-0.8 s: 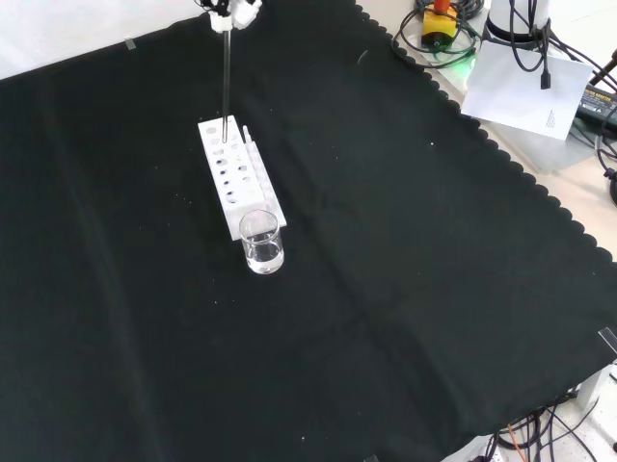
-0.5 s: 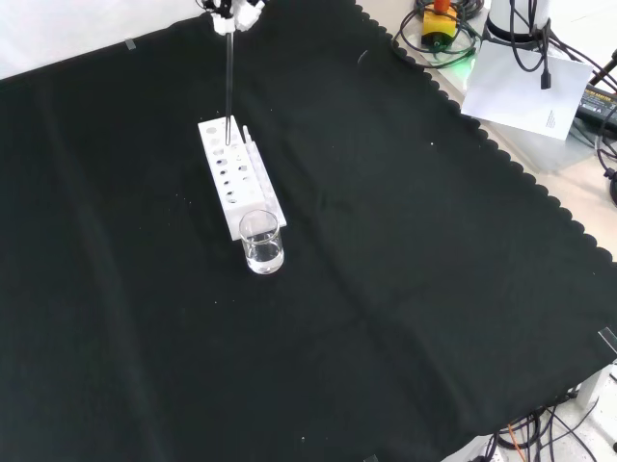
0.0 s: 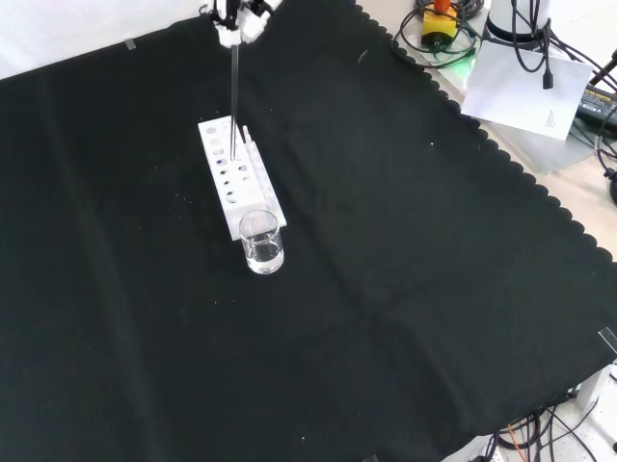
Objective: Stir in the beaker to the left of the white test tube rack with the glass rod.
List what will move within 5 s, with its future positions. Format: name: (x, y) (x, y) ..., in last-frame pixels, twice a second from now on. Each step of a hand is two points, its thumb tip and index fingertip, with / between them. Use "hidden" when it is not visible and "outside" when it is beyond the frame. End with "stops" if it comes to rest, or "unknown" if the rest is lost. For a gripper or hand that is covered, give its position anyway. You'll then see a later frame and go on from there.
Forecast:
glass stirring rod: (234, 87) (239, 110) (243, 134) (254, 161) (253, 175) (253, 193) (252, 199) (248, 191) (246, 190) (246, 196) (247, 202)
white five-fingered robot hand: (246, 36)/(230, 40) (249, 60)/(234, 65) (253, 84)/(238, 90) (263, 113)/(250, 119) (261, 127)/(247, 135) (260, 148)/(247, 157) (258, 158)/(245, 167) (254, 149)/(240, 158) (251, 148)/(238, 157) (251, 155)/(239, 164) (251, 162)/(239, 171)

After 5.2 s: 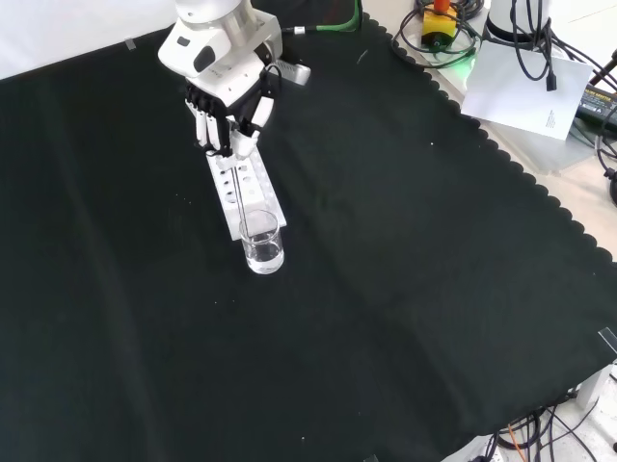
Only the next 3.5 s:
glass stirring rod: (239, 194) (255, 186) (258, 198) (246, 191) (254, 189) (263, 191) (254, 195) (253, 190)
white five-fingered robot hand: (240, 153)/(228, 163) (260, 142)/(247, 151) (265, 157)/(253, 166) (249, 148)/(235, 157) (259, 146)/(246, 154) (270, 149)/(257, 157) (260, 153)/(247, 162) (260, 146)/(247, 155)

